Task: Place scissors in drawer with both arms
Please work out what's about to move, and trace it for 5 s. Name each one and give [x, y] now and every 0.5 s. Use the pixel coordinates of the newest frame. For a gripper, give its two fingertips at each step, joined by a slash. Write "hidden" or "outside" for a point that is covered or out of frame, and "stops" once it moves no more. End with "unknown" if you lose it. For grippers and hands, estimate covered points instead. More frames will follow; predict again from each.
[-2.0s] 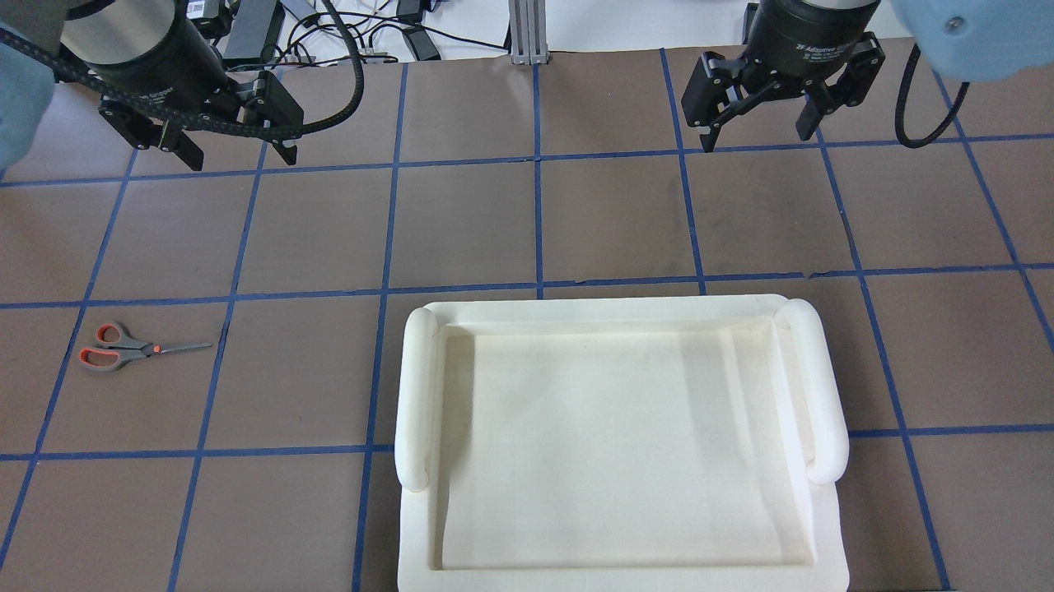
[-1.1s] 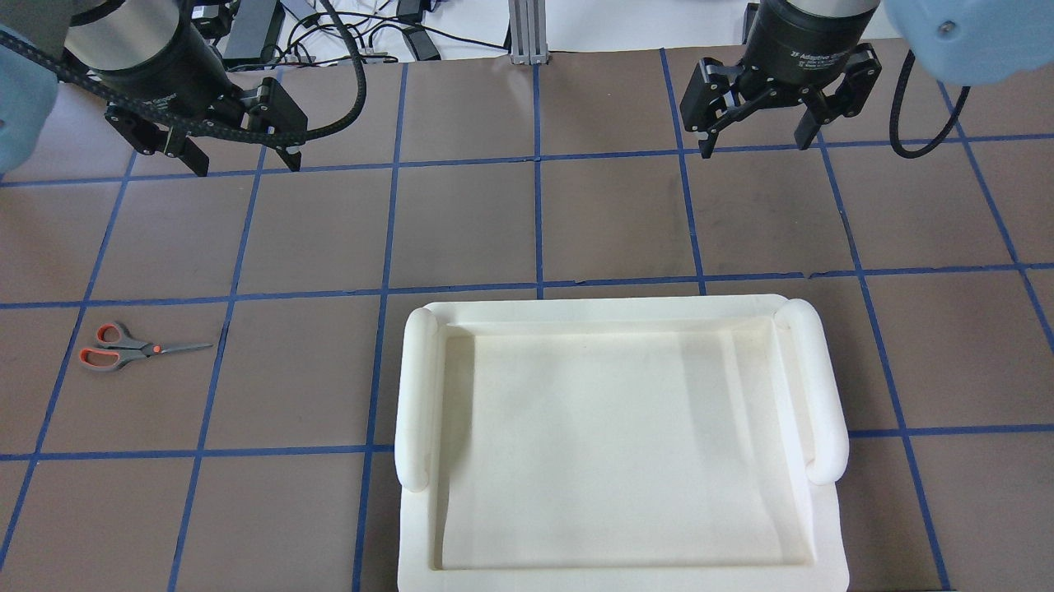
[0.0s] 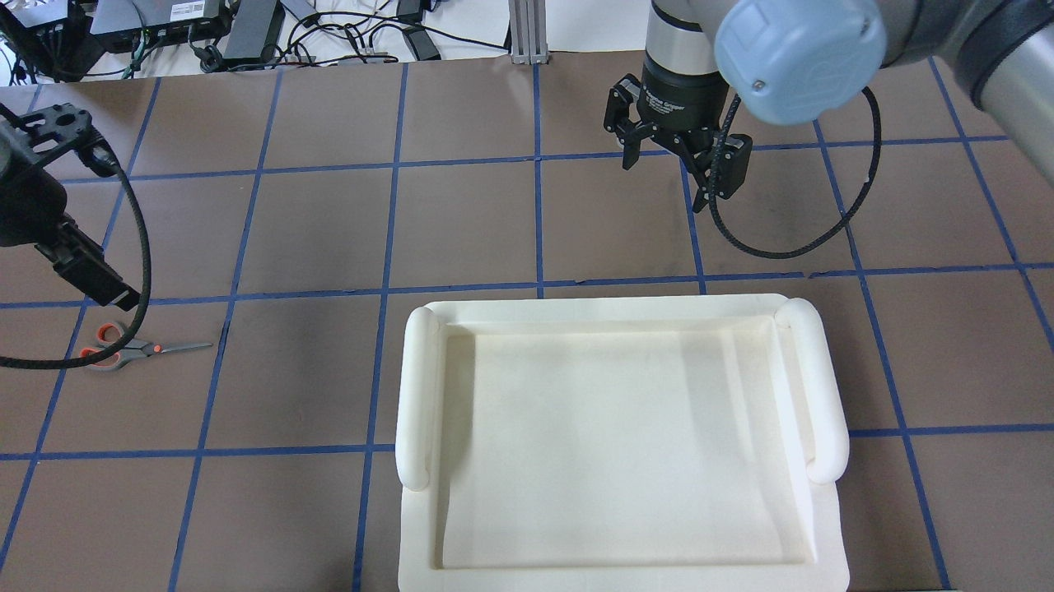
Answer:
orange and grey scissors: [138, 347] [138, 347] [138, 347] [138, 347] [138, 347] [138, 347] [138, 347] [138, 347] [138, 353] [130, 343] [119, 324]
robot's left gripper: [96, 261]/[133, 305] [67, 299]/[69, 357] [99, 305]/[85, 362] [128, 313]/[113, 367] [134, 324]/[117, 377] [150, 336]/[134, 388] [148, 337]/[132, 389] [149, 340]/[136, 384] [149, 348]/[141, 375] [150, 347]/[144, 369] [129, 317]/[123, 339]
robot's right gripper: [633, 167]/[696, 207] [605, 195]/[651, 239] [576, 226]/[608, 271] [570, 244]/[596, 288] [569, 260]/[593, 304] [567, 267]/[589, 311] [571, 280]/[591, 323] [569, 285]/[587, 328] [568, 287]/[587, 329] stops

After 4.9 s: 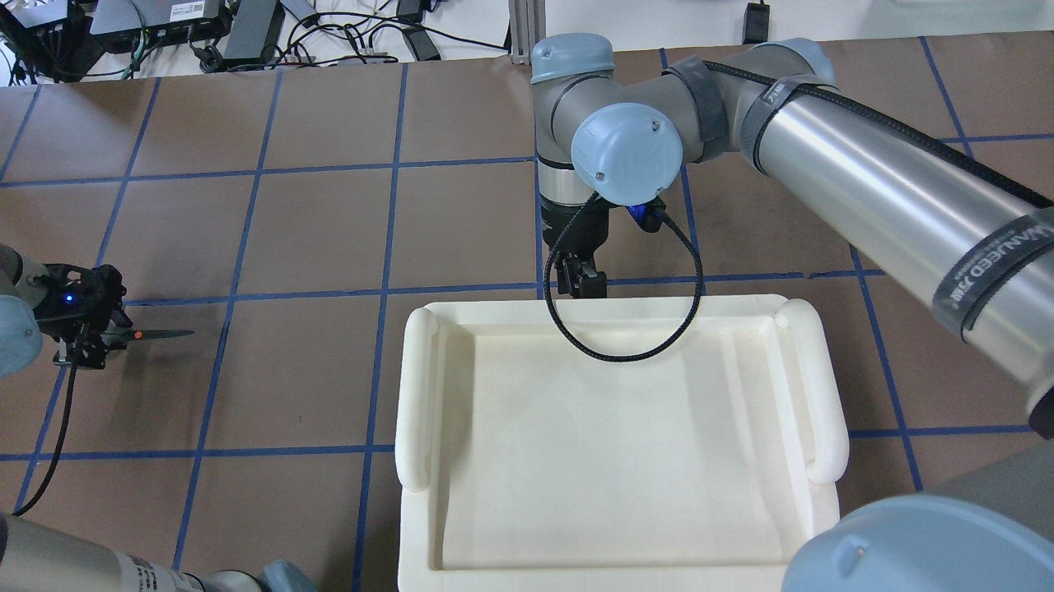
orange and grey scissors: [122, 334] [116, 276] [150, 176] [224, 166] [293, 159] [294, 168] [289, 174] [286, 177] stops
wooden drawer with white handle: hidden hidden [586, 373] [585, 360] [585, 347] [586, 333] [588, 320] [590, 309] [588, 300] [585, 291] [585, 288]
robot's left gripper: [134, 327]/[128, 349] [129, 262]/[125, 285] [158, 170]/[160, 194] [228, 136]/[237, 160] [298, 151]/[309, 174] [301, 157]/[312, 181] [296, 168]/[306, 192] stops
robot's right gripper: [570, 294]/[589, 335] [568, 285]/[588, 327] [564, 263]/[586, 307] [563, 250]/[587, 293] [559, 236]/[583, 279] [558, 224]/[583, 266] [561, 211]/[587, 252] [568, 196]/[595, 236] [566, 189]/[593, 230] [563, 178]/[590, 219] [561, 176]/[588, 216]

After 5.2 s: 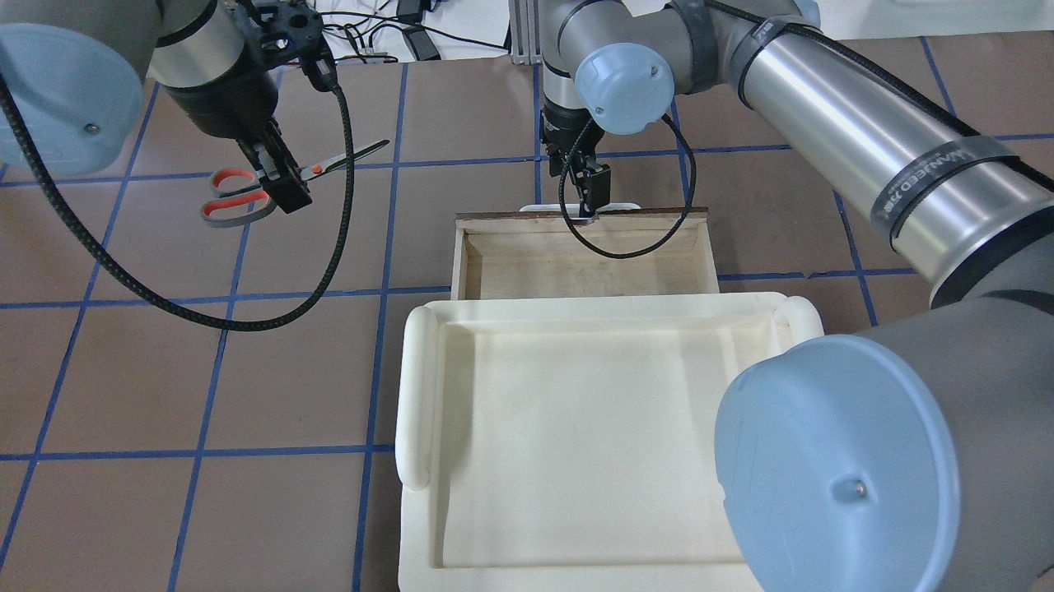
orange and grey scissors: [287, 183] [329, 196] [399, 220] [449, 240] [541, 256] [567, 266] [582, 283] [586, 295] stops
robot's left gripper: [295, 177]/[305, 200] [334, 187]/[342, 211] [402, 212]/[408, 237] [474, 240]/[477, 264] [547, 252]/[549, 276] [578, 270]/[580, 292] [586, 284]/[589, 306] [586, 285]/[590, 312] [582, 265]/[591, 322] [546, 215]/[571, 272] [408, 145]/[466, 183]
robot's right gripper: [561, 175]/[588, 215] [564, 167]/[592, 207] [582, 139]/[621, 180] [657, 99]/[729, 124] [697, 107]/[783, 110] [698, 114]/[787, 115] [697, 123]/[784, 123] [695, 125]/[781, 125] stops

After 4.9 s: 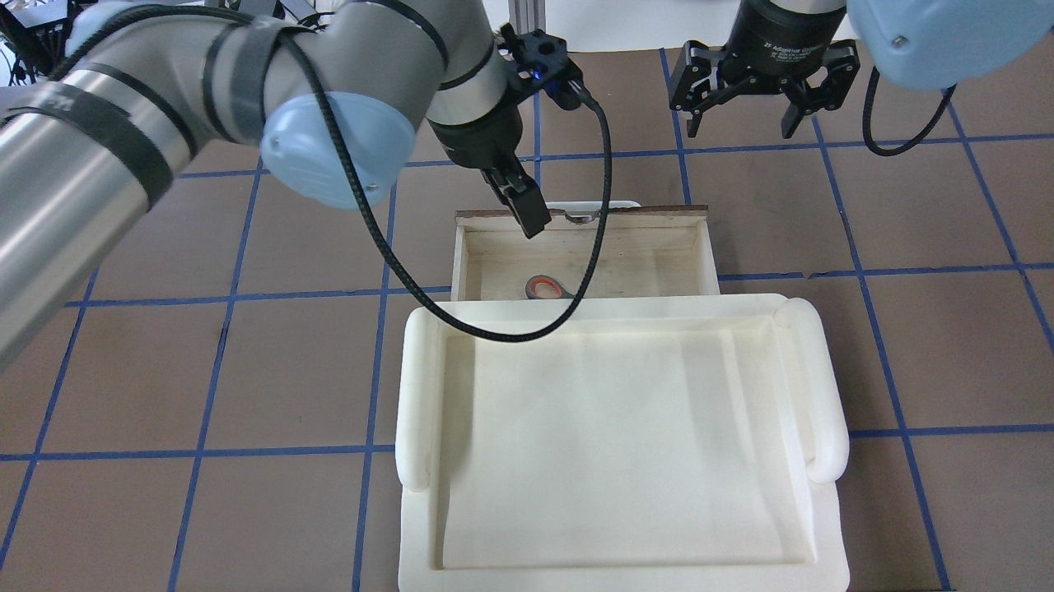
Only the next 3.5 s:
robot's left gripper: [440, 154]/[491, 196] [293, 145]/[374, 164] [239, 153]/[327, 150] [228, 185]/[316, 180] [206, 171]/[296, 162] [197, 160]/[287, 152] [204, 148]/[292, 144] [206, 152]/[293, 149]

